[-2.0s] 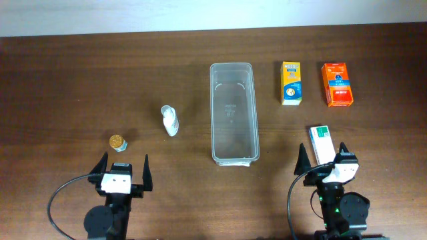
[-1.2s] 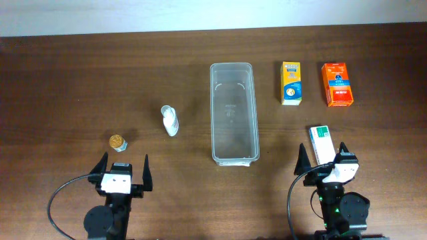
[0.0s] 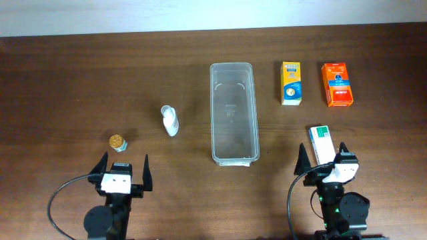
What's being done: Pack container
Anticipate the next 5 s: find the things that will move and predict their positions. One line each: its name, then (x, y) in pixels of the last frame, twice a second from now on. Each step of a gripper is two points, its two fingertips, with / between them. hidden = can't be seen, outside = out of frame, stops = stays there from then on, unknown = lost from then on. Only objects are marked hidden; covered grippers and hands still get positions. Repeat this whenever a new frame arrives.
robot's right gripper: (302, 145)/(336, 145) (302, 145)/(336, 145) (302, 143)/(335, 143) (316, 133)/(354, 133) (334, 87)/(379, 86) (369, 70)/(415, 73) (372, 52)/(414, 52) (344, 63)/(375, 57) (332, 75)/(359, 74) (320, 86)/(346, 84) (320, 87)/(347, 84)

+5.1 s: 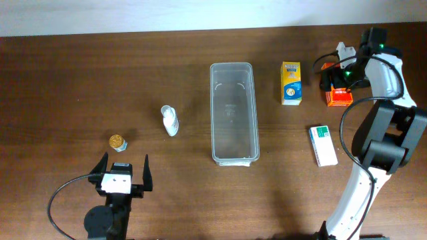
orange box: (337, 84) (337, 84) (337, 84) (337, 84) (337, 84) (338, 82) (341, 68) (335, 49) (299, 52) (264, 59) (247, 67)
robot's right gripper: (320, 86)/(347, 84) (321, 84)/(348, 81) (322, 84)/(348, 80) (320, 89)/(346, 85) (319, 91)/(344, 88) (324, 91)/(343, 89) (334, 72)/(347, 71) (325, 52)/(340, 52) (286, 58)/(303, 60) (249, 67)/(266, 68) (237, 72)/(256, 72)

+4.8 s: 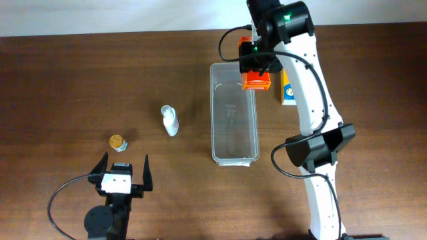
orange box: (254, 63) (236, 73) (234, 81) (230, 91) (227, 117) (227, 132) (228, 133) (228, 133) (228, 133) (227, 135) (227, 137)
robot's right gripper: (242, 70)/(260, 70) (222, 78)/(241, 78) (223, 87)/(241, 87) (222, 95)/(240, 95) (216, 100)/(235, 99) (219, 98)/(238, 96) (226, 90)/(240, 89) (230, 96)/(233, 96) (227, 104)/(230, 104) (229, 111)/(232, 111) (230, 114)/(232, 114)

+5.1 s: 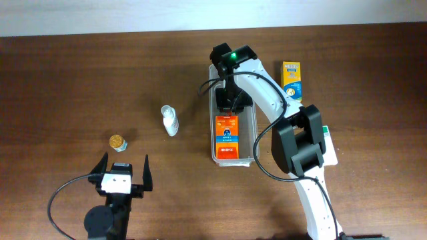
yellow and blue box: (291, 83) (291, 83) (291, 83) (291, 83) (291, 83) (291, 83) (294, 83) (294, 83) (293, 83) (296, 68) (280, 62)
robot's right gripper: (230, 114)/(232, 114) (226, 102)/(233, 101) (265, 63)/(280, 65) (291, 58)/(310, 61) (284, 75)/(302, 77) (281, 80)/(299, 81) (285, 83)/(302, 85) (285, 85)/(301, 87) (286, 85)/(297, 87) (287, 69)/(299, 71) (273, 47)/(285, 51)

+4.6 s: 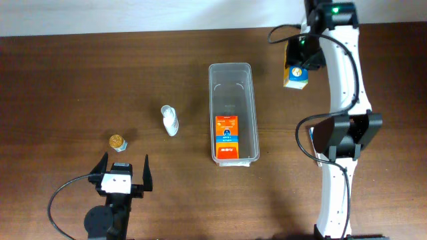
yellow and blue box: (297, 64) (275, 61) (254, 58) (232, 55) (252, 52) (247, 74) (242, 102) (237, 117) (230, 122) (230, 123) (229, 126)
robot's right gripper: (288, 65)/(300, 67) (261, 49)/(273, 52) (215, 68)/(228, 68) (223, 61)/(237, 60) (246, 52)/(261, 50) (237, 80)/(251, 80) (230, 108)/(243, 109) (229, 116)/(242, 117) (222, 125)/(235, 124) (222, 126)/(235, 126) (219, 128)/(232, 127)

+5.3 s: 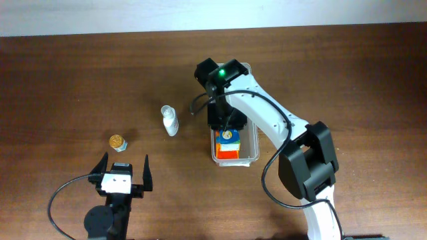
robot's right gripper: (220, 131)/(233, 130) (220, 134)/(233, 134) (220, 137)/(233, 136) (220, 140)/(235, 140) (219, 140)/(235, 140) (218, 139)/(233, 139) (217, 140)/(235, 140) (218, 131)/(236, 132) (244, 102)/(263, 104) (287, 81)/(310, 82) (333, 112)/(361, 115)

